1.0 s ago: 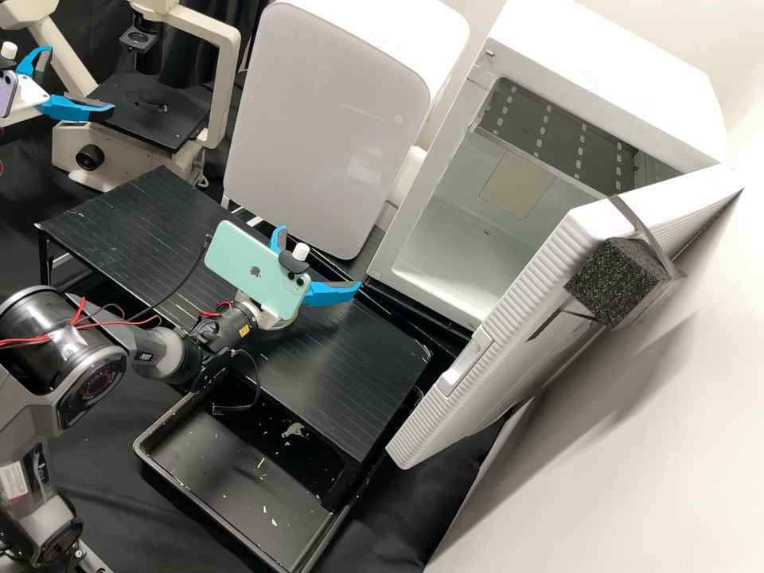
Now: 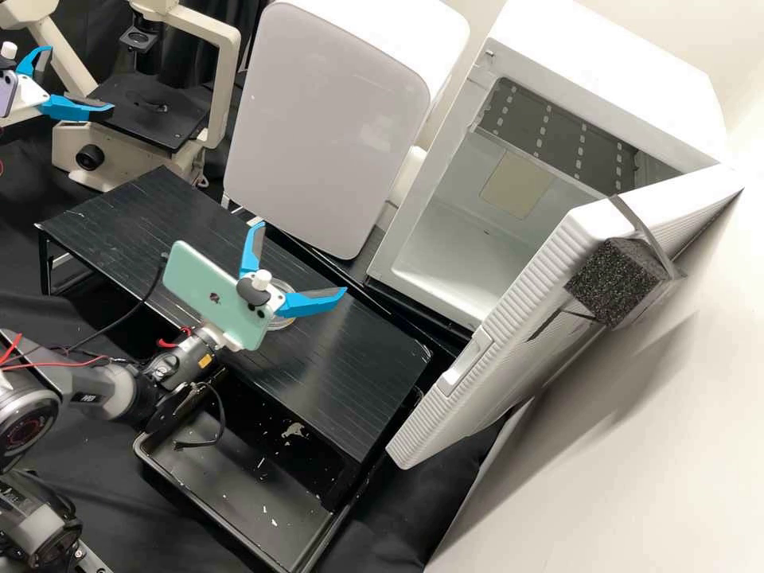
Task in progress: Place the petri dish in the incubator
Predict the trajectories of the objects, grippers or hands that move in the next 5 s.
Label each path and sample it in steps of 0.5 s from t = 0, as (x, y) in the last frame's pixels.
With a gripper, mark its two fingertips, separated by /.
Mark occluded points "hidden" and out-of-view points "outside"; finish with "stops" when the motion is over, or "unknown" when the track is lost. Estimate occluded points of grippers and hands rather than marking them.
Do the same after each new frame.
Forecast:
clear round petri dish: (267, 303) (267, 303) (267, 303) (268, 303) (269, 303) (281, 306) (286, 308) (314, 317) (381, 307) (448, 289) (472, 282)
robot's right gripper: (340, 294)/(259, 229) (313, 318)/(232, 256) (309, 324)/(230, 263) (311, 336)/(235, 275) (307, 325)/(255, 283) (312, 327)/(261, 284) (314, 327)/(264, 284) (321, 329)/(270, 286) (411, 340)/(368, 284) (478, 314)/(435, 262) (507, 301)/(465, 251)

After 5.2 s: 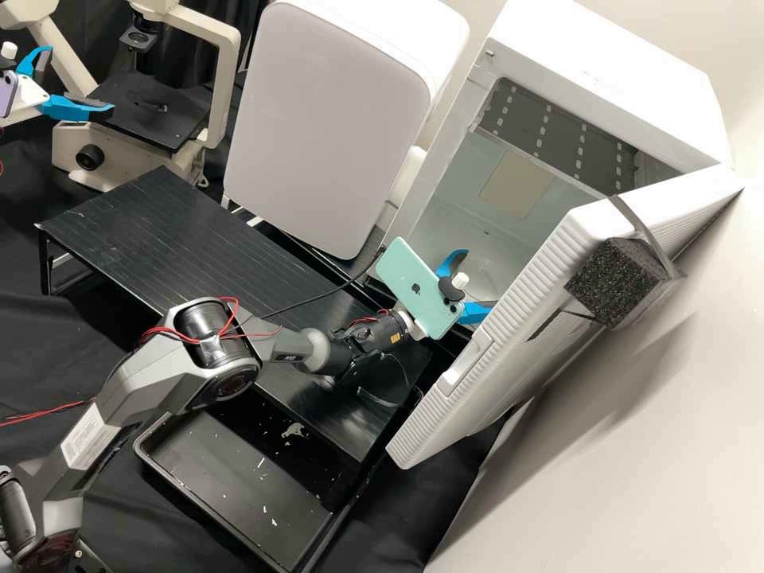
robot's right gripper: (506, 303)/(465, 254) (500, 300)/(460, 252) (499, 289)/(455, 245) (508, 302)/(463, 259) (508, 301)/(463, 258) (510, 287)/(463, 244) (500, 289)/(454, 248) (507, 302)/(441, 242) (509, 301)/(441, 243) (510, 305)/(442, 246) (507, 311)/(436, 247)

